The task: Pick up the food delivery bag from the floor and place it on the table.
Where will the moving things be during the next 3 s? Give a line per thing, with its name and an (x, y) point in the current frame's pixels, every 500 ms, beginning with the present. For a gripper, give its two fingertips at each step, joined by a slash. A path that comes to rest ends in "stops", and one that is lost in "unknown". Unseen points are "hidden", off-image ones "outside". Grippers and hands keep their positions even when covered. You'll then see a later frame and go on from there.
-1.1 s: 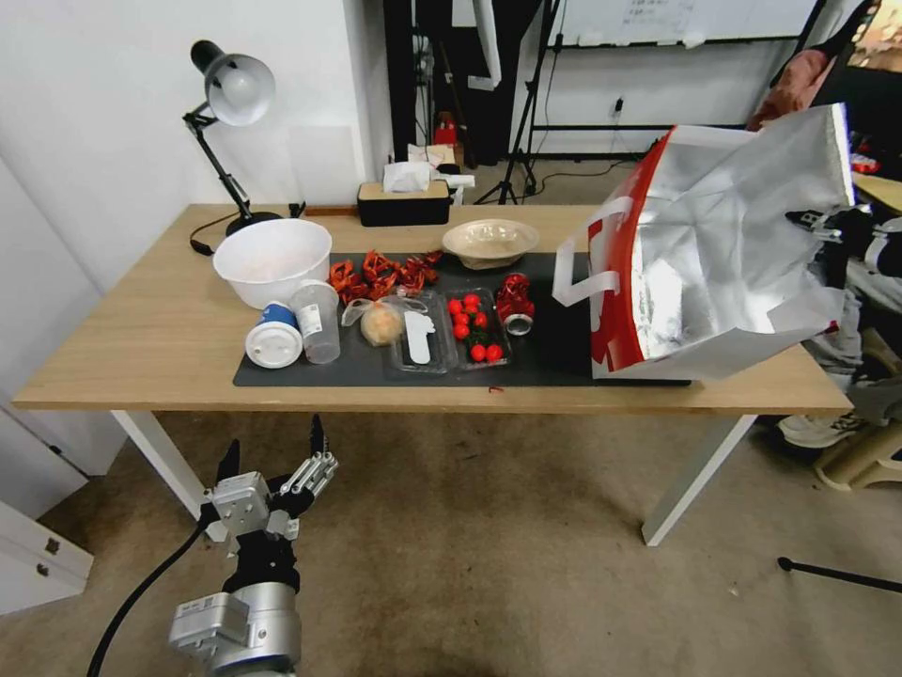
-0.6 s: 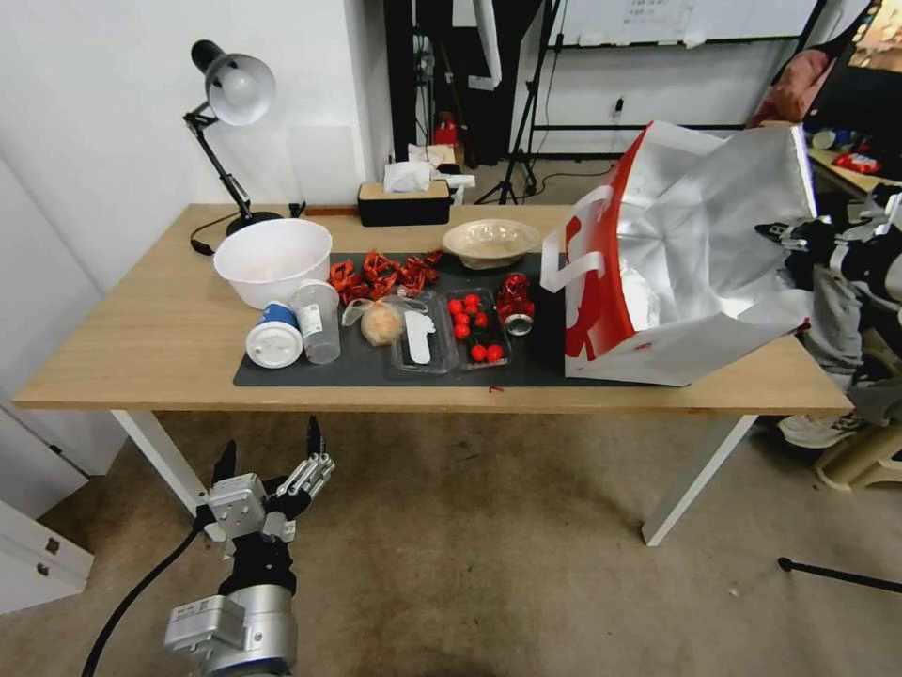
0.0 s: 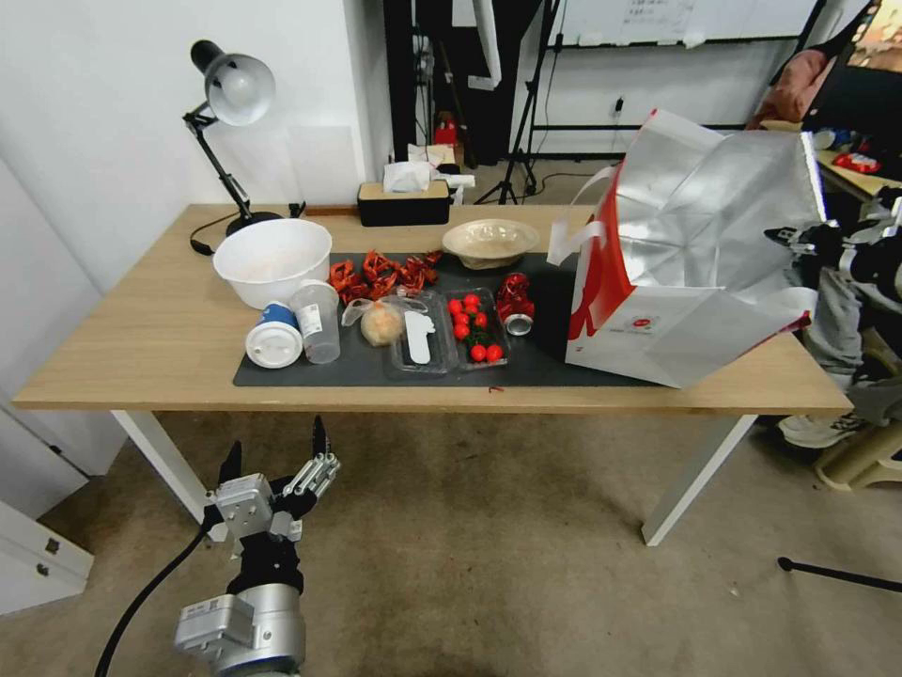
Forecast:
robot's left gripper: (242, 442)/(319, 418) (238, 443)/(317, 419) (231, 441)/(312, 417) (216, 429)/(302, 409) (221, 431)/(311, 414) (234, 436)/(320, 422) (251, 448)/(332, 436)
robot's right gripper: (770, 234)/(769, 233) (789, 236)/(761, 216) (809, 206)/(759, 175) (778, 174)/(712, 173) (713, 294)/(647, 310) (747, 382)/(676, 394) (737, 421)/(669, 430)

